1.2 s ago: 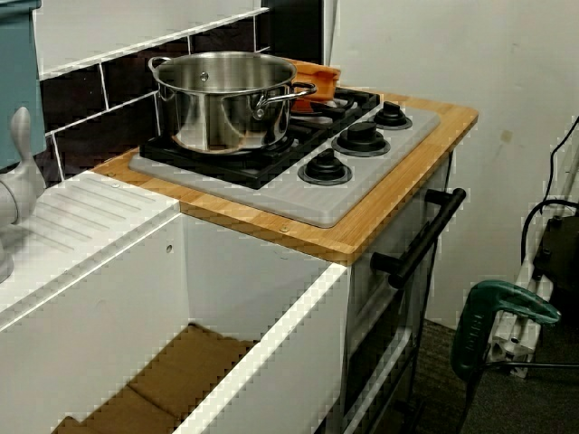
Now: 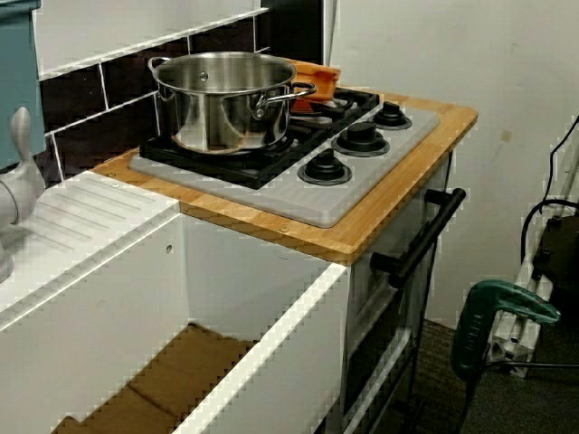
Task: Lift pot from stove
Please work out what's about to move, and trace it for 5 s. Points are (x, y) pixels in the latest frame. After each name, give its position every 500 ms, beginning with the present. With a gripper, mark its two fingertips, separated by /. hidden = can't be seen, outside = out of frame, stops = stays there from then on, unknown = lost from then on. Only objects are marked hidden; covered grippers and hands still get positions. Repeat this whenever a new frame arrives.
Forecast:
small orange pot: (299, 85) (299, 85) (299, 85) (299, 85) (299, 85) (299, 85) (299, 85) (299, 86) (305, 80) (312, 74) (322, 52)
black robot gripper: outside outside outside outside (276, 42)/(305, 38) (266, 59)/(304, 55) (260, 73)/(303, 70) (260, 83)/(299, 79) (266, 77)/(296, 73) (274, 66)/(292, 64) (279, 60)/(289, 58)

